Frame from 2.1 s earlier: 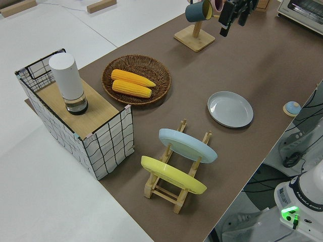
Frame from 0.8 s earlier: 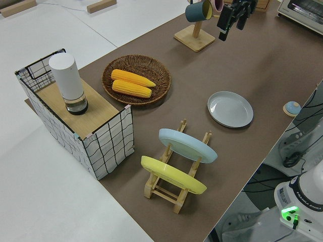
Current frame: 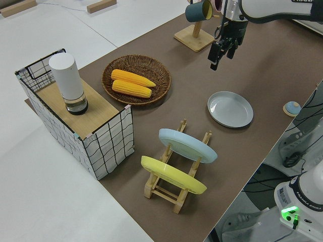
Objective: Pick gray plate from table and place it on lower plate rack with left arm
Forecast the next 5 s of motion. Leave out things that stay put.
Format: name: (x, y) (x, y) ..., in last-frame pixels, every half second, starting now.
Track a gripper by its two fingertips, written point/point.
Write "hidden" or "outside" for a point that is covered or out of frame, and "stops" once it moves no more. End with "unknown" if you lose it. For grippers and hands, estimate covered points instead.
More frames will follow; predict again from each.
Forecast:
gray plate: (231, 109) (231, 109) (231, 109) (231, 109) (230, 108) (230, 106) (230, 104) (228, 101) (226, 98) (227, 92) (235, 79)
black robot gripper: (213, 69)/(230, 58) (210, 83)/(226, 73) (206, 97)/(223, 88) (203, 106)/(219, 98) (203, 108)/(216, 102) (205, 108)/(213, 104) (207, 108)/(210, 106) (208, 103)/(211, 102) (209, 99)/(212, 97) (211, 92)/(214, 90) (220, 77)/(222, 75)

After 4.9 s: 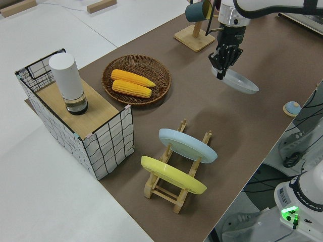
gray plate: (235, 80) (237, 71) (235, 68) (231, 67) (226, 72) (221, 80) (216, 89) (212, 100) (208, 110) (204, 115) (200, 119)
black robot gripper: (220, 79)/(222, 77) (222, 69)/(224, 66) (224, 63)/(226, 61) (227, 60)/(228, 58) (228, 64)/(229, 61) (229, 71)/(229, 69) (227, 81)/(227, 78) (223, 92)/(224, 89) (219, 103)/(220, 100) (215, 109)/(216, 106) (211, 114)/(212, 111)

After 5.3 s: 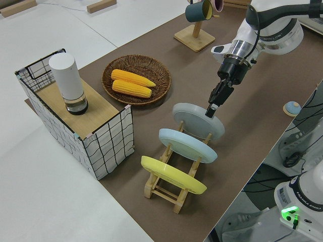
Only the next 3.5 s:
black robot gripper: (209, 116)/(209, 114) (211, 114)/(207, 113) (213, 112)/(205, 113) (216, 94)/(211, 92) (220, 75)/(219, 68) (223, 56)/(227, 46) (221, 50)/(232, 40) (220, 44)/(237, 35)

